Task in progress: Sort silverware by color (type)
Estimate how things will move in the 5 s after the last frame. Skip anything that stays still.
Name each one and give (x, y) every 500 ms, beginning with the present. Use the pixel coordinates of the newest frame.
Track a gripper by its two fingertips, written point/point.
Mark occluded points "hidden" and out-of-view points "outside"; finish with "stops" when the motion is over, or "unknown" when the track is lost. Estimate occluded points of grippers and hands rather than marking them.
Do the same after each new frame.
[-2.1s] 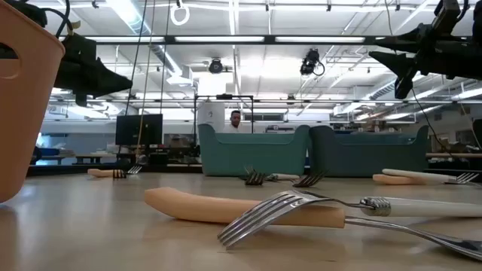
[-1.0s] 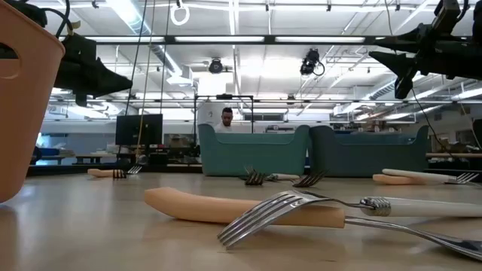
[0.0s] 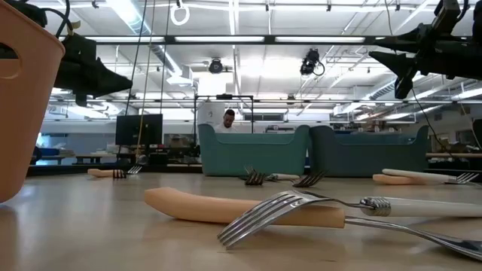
robot's left gripper: (132, 86)/(133, 85) (132, 86)/(133, 85) (132, 86)/(133, 85) (132, 86)/(133, 85) (132, 86)/(133, 85) (132, 86)/(133, 85) (131, 87)/(132, 85) (131, 80)/(132, 79) (125, 51)/(126, 49) (123, 39)/(124, 36) (135, 13)/(136, 10)
robot's right gripper: (373, 44)/(369, 54) (373, 44)/(369, 54) (373, 44)/(369, 54) (371, 47)/(368, 57) (371, 45)/(368, 55) (371, 47)/(368, 57) (369, 53)/(368, 63) (369, 53)/(368, 63) (369, 53)/(368, 63) (375, 43)/(373, 53) (383, 13)/(381, 24)

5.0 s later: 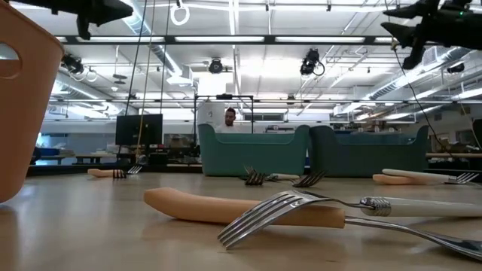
white-handled fork: (431, 177) (431, 177) (431, 177) (431, 177) (431, 177) (431, 177) (431, 177) (431, 177) (431, 177) (431, 174) (417, 157)
robot's left gripper: (135, 13)/(136, 10) (152, 14)/(153, 10) (151, 7)/(152, 3) (149, 10)/(150, 6) (150, 13)/(151, 9) (150, 14)/(151, 10) (150, 16)/(151, 13) stops
robot's right gripper: (383, 13)/(381, 24) (355, 22)/(356, 31) (350, 16)/(349, 27) (344, 17)/(343, 24) (392, 65)/(395, 75) (439, 90)/(444, 102) (441, 130)/(441, 139) (433, 157)/(431, 159) (435, 174)/(433, 174) (444, 191)/(442, 188) (444, 173)/(443, 174)

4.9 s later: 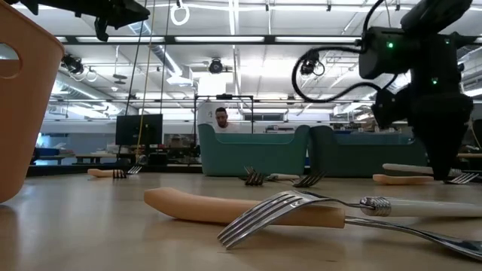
white-handled fork: (432, 171) (359, 102) (351, 112) hidden hidden hidden hidden hidden hidden hidden hidden
robot's left gripper: (150, 17)/(152, 13) (150, 19)/(152, 15) (150, 21)/(152, 18) (150, 21)/(152, 18) (150, 23)/(152, 20) (154, 61)/(157, 58) (167, 78)/(169, 75) (118, 129)/(126, 126) (108, 146)/(117, 146) (106, 168)/(115, 168) (103, 178)/(109, 179)
robot's right gripper: (442, 179)/(442, 179) (353, 104)/(353, 106) (350, 113)/(351, 112) (352, 134)/(353, 132) (356, 143)/(357, 138) (344, 99)/(347, 95) (347, 80)/(351, 77) stops

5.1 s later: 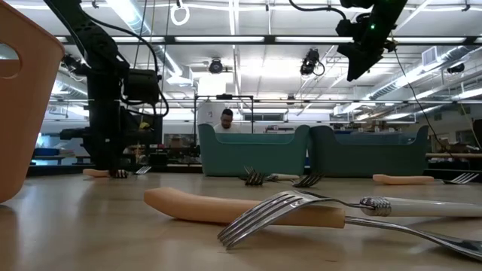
peach-handled fork: (116, 172) (122, 154) (182, 61) (215, 70) (246, 110) (246, 128) hidden hidden hidden hidden hidden
robot's left gripper: (105, 176)/(110, 176) (114, 155)/(119, 154) (181, 64)/(183, 63) (220, 70)/(222, 69) (240, 116)/(243, 115) (239, 133)/(242, 132) (240, 131)/(245, 129) (223, 71)/(226, 69) (181, 45)/(184, 41) (154, 66)/(157, 62) (167, 64)/(169, 60)
robot's right gripper: (348, 81)/(354, 79) (347, 81)/(353, 79) (345, 81)/(352, 81) (342, 86)/(349, 85) (342, 87)/(348, 86) (344, 88)/(350, 86) (345, 89)/(351, 87) (332, 84)/(339, 87) (366, 91)/(377, 95) (363, 94)/(375, 100) (306, 121)/(318, 130)

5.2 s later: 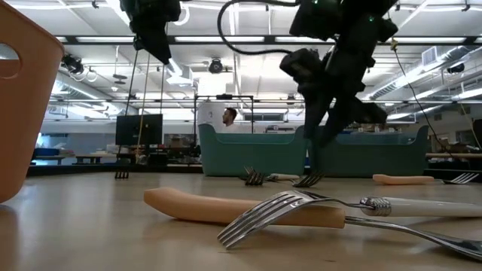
dark metal fork: (303, 181) (303, 181) (303, 181) (307, 181) (325, 180) (330, 168) (327, 144) (309, 79) (286, 15) (270, 3) (261, 5)
white-handled fork: (273, 176) (273, 176) (273, 176) (275, 176) (285, 176) (281, 177) (275, 177) stops
robot's left gripper: (168, 63)/(170, 58) (171, 62)/(172, 57) (171, 61)/(173, 56) (173, 61)/(175, 56) (173, 60)/(175, 55) (174, 60)/(175, 55) (174, 60)/(175, 55) (181, 57)/(183, 51) (224, 6)/outside outside outside
robot's right gripper: (308, 138)/(321, 146) (295, 150)/(310, 158) (279, 172)/(294, 179) (292, 185)/(306, 188) (321, 192)/(323, 192) (327, 166)/(328, 166) (341, 148)/(342, 148) (275, 78)/(275, 79) outside outside outside

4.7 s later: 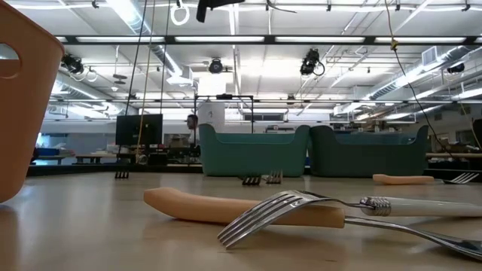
dark metal fork: (262, 5) (261, 5) (265, 5) (266, 6) (235, 12) hidden hidden hidden hidden hidden hidden
robot's left gripper: outside outside outside outside outside outside outside outside outside outside (55, 30)/(46, 22)
robot's right gripper: outside outside outside outside outside (299, 15)/(302, 17) (302, 24)/(305, 26) (304, 30)/(307, 31) (309, 30)/(313, 33) (325, 19)/(327, 25) outside/(287, 15)

